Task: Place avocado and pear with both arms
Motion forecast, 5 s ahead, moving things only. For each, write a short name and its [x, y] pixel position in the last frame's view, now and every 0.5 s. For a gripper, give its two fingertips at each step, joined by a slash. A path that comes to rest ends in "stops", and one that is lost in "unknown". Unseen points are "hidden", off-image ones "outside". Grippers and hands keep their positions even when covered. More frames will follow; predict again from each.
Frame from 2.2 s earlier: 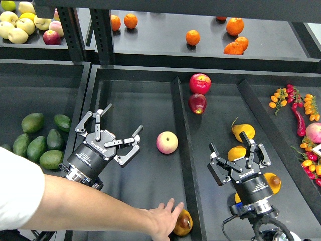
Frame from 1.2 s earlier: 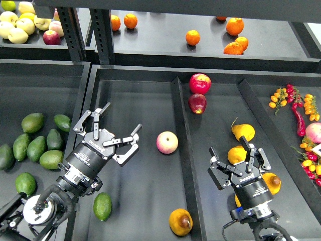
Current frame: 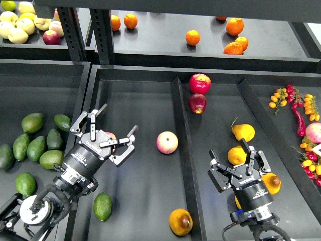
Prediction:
robot's left gripper: [115, 109]/[141, 130] [150, 118]/[159, 152] [145, 117]/[132, 145] [161, 151]/[132, 163] [145, 200]/[114, 199] [127, 206]/[97, 207] [130, 210]/[101, 211] [123, 207]/[95, 209] [119, 201]/[91, 204] [112, 201]/[89, 204] [106, 207]/[99, 208]
robot's right gripper: [237, 145]/[211, 153] [238, 135]/[211, 144] [252, 117]/[225, 123] [249, 108]/[222, 114] [244, 109]/[217, 116] stops

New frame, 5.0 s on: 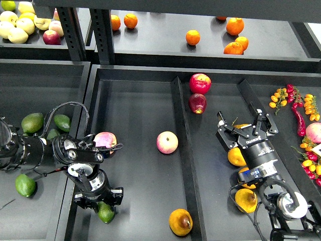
green avocado: [105, 211] [114, 185] [86, 146] [55, 146] [50, 162] [51, 173] [51, 182] stops
robot's left gripper: [106, 207]/[98, 207] [120, 193]/[115, 193] [96, 134]/[91, 136] [49, 149]/[43, 152] [54, 151]/[36, 160] [63, 135]/[38, 148] [102, 95]/[92, 120] [133, 76]/[146, 106] [105, 99]/[127, 122] [92, 99]/[117, 121] [93, 96]/[118, 119]
robot's right gripper: [246, 109]/[219, 116] [246, 109]/[219, 116] [249, 103]/[221, 110] [250, 100]/[222, 107] [250, 101]/[222, 108] [248, 102]/[221, 110] [240, 111]/[214, 119] [228, 117]/[203, 126] [214, 129]/[190, 142] [227, 142]/[209, 165] [232, 143]/[227, 173]

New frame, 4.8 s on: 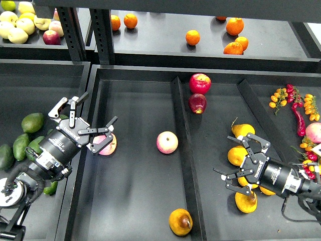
yellow pear with brown top: [181, 222] [181, 222] [181, 222] [181, 222] [181, 222] [180, 223] [180, 223] [178, 224] [177, 222] [198, 180] [219, 169]
robot's left gripper: [92, 96]/[118, 119] [98, 99]/[122, 122] stops
robot's right gripper: [230, 140]/[217, 167] [223, 156]/[226, 185] [199, 181]/[208, 208] [192, 192]/[204, 217] [186, 197]/[197, 221] [182, 200]/[192, 221] [182, 205]/[190, 224] [182, 217]/[185, 224] [179, 205]/[180, 211] [190, 162]/[190, 167] [232, 166]/[231, 171]

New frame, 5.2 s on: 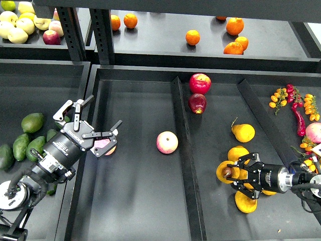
robot's left gripper: [97, 100]/[122, 123] [97, 102]/[122, 125] [96, 103]/[121, 126] [96, 104]/[121, 127] [96, 104]/[121, 127] [96, 105]/[121, 128] [96, 107]/[121, 130] [98, 108]/[123, 132] [95, 117]/[120, 140] [99, 100]/[124, 124] [105, 104]/[130, 129]
robot's right gripper: [235, 169]/[234, 174] [234, 169]/[233, 176] [237, 165]/[234, 181] [245, 153]/[240, 176] [237, 120]/[225, 144] [196, 128]/[180, 149] [203, 138]/[184, 154] [219, 124]/[196, 135] [208, 121]/[183, 132] [213, 107]/[186, 116] [208, 118]/[182, 127]

